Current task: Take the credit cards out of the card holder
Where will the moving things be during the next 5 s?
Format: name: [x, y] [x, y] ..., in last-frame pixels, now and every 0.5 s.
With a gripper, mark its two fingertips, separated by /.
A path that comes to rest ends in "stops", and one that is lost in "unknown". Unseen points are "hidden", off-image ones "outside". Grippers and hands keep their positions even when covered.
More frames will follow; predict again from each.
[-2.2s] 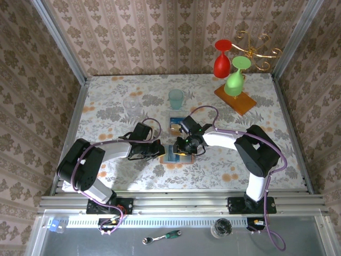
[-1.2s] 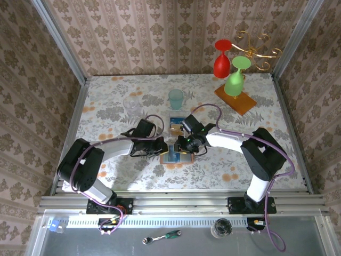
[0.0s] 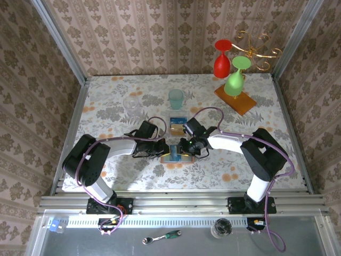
blue credit card: [173, 154] [173, 154] [173, 154] [173, 154] [173, 154] [173, 153] [174, 153] [176, 153] [179, 152] [183, 148] [184, 140]
robot's right gripper: [178, 153]/[182, 153] [177, 151]/[181, 152] [178, 152]/[182, 153] [178, 152]/[182, 153] [179, 153]/[182, 154] [177, 152]/[181, 153] [179, 152]/[181, 153] [183, 151]/[184, 152] [184, 151]/[185, 151] [185, 146]/[186, 146] [188, 139]/[188, 139]

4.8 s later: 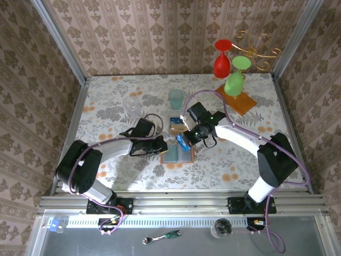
blue credit card: [183, 142] [186, 135] [182, 126] [179, 119] stops
robot's left gripper: [167, 149]/[168, 149] [162, 148]/[162, 148] [159, 148]/[159, 148] [157, 147]/[157, 147] [156, 146]/[156, 146] [156, 147]/[157, 147] [159, 148]/[159, 148] [163, 150]/[163, 150] [162, 153]/[162, 152] stops
robot's right gripper: [185, 141]/[186, 141] [188, 133]/[188, 133] [185, 120]/[185, 119] [181, 115]/[181, 114] [182, 117]/[183, 115] [183, 118]/[184, 116] [179, 129]/[181, 127] [179, 141]/[181, 141] [176, 146]/[179, 146] [171, 150]/[176, 150] [167, 151]/[171, 152]

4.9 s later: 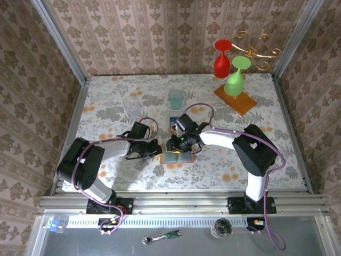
robot's left gripper: [162, 153]/[162, 153] [162, 153]/[162, 153] [162, 153]/[162, 153] [162, 152]/[162, 152] [163, 150]/[165, 149] [164, 146]/[167, 145] [166, 151]/[169, 149] [168, 150]/[171, 148] [169, 149]/[171, 148] [172, 148]/[174, 147] [179, 148]/[181, 147]
robot's right gripper: [168, 150]/[172, 151] [168, 152]/[173, 153] [171, 152]/[176, 153] [172, 152]/[176, 153] [172, 152]/[176, 153] [172, 152]/[176, 153] [173, 152]/[176, 153] [173, 152]/[176, 153] [173, 150]/[176, 151] [177, 145]/[180, 146] [182, 142]/[185, 143]

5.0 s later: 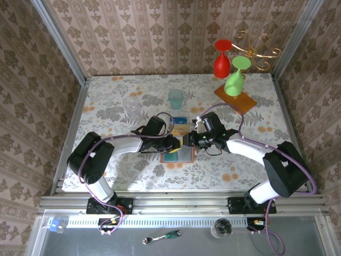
robot's left gripper: [179, 148]/[181, 147] [183, 146]/[186, 144] [179, 145]/[182, 143] [166, 148]/[169, 147] [165, 151]/[165, 151] stops
robot's right gripper: [182, 142]/[185, 143] [184, 141]/[187, 142] [183, 142]/[187, 143] [177, 150]/[180, 151] [173, 153]/[177, 153] [172, 152]/[176, 152] [173, 152]/[176, 153] [172, 152]/[175, 153] [173, 152]/[176, 153] [174, 153]/[177, 153] [176, 153]/[179, 153]

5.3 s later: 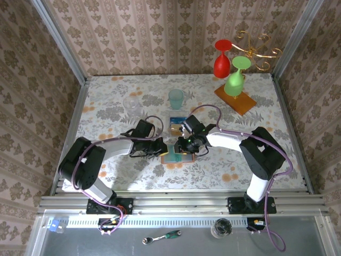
teal credit card: [174, 154] [174, 154] [174, 154] [174, 154] [174, 154] [175, 153] [178, 152] [181, 148] [185, 144] [188, 139] [187, 127]
robot's right gripper: [176, 152]/[179, 152] [177, 151]/[181, 152] [177, 152]/[182, 153] [176, 152]/[180, 153] [176, 152]/[178, 152] [178, 151]/[180, 152] [182, 149]/[183, 150] [184, 149]/[185, 149] [185, 143]/[186, 143] [190, 138]/[190, 138] [190, 128]/[190, 128]

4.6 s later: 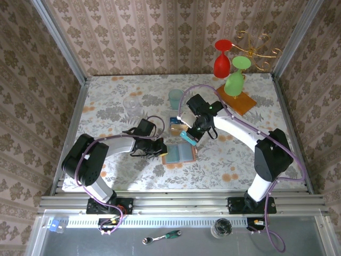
teal credit card: [188, 138] [187, 125] [185, 116] [183, 115] [180, 115] stops
robot's left gripper: [167, 152]/[167, 152] [166, 151]/[166, 151] [165, 150]/[166, 149] [162, 148]/[162, 148] [160, 151]/[160, 151] [160, 151]/[160, 151] [160, 151]/[160, 151] [160, 151]/[160, 151] [160, 151]/[160, 151] [160, 153]/[160, 153] [162, 154]/[162, 154]
robot's right gripper: [190, 136]/[191, 136] [189, 123]/[189, 123] [186, 113]/[186, 113] [183, 107]/[183, 106] [182, 110]/[183, 108] [181, 105]/[181, 104] [181, 107]/[181, 106] [181, 111]/[182, 111] [182, 109]/[182, 109] [180, 116]/[181, 115] [176, 135]/[177, 135]

